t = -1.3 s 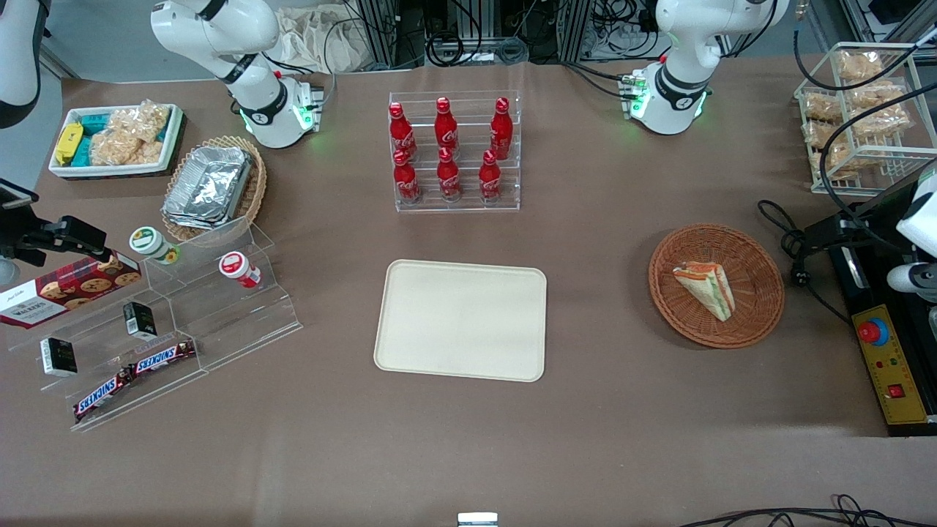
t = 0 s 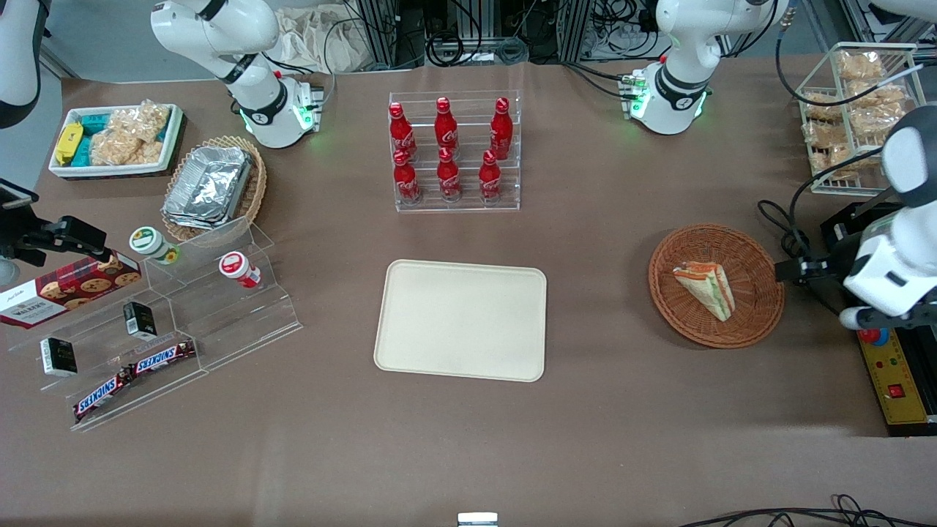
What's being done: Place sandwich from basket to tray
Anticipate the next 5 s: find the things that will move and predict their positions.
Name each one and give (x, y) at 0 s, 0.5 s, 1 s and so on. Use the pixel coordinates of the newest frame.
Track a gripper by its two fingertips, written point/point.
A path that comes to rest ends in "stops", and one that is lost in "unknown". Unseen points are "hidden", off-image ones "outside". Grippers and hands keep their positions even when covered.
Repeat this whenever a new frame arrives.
wrapped triangular sandwich: (707, 287) (707, 287) (707, 287) (707, 287) (708, 286) (711, 282) (725, 281) (750, 281) (694, 285) (621, 288) hidden
gripper: (779, 285)/(831, 280) (735, 308)/(773, 288) (710, 304)/(740, 281) (705, 303)/(733, 279) (707, 296)/(732, 274) (707, 292)/(722, 279) (711, 289)/(717, 284) (771, 286)/(777, 281) (688, 278)/(698, 275) (570, 301)/(579, 301) (527, 310)/(535, 311)

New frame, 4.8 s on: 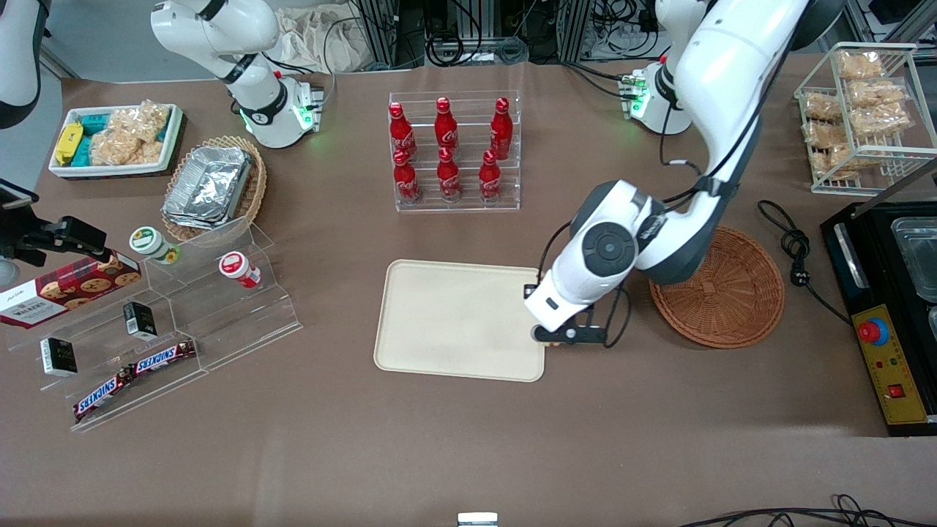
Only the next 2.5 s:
gripper: (544, 307)/(552, 308) (520, 315)/(527, 316) (513, 316)/(536, 319) (505, 320)/(544, 321) (561, 334)/(607, 324) (693, 303)/(748, 305)

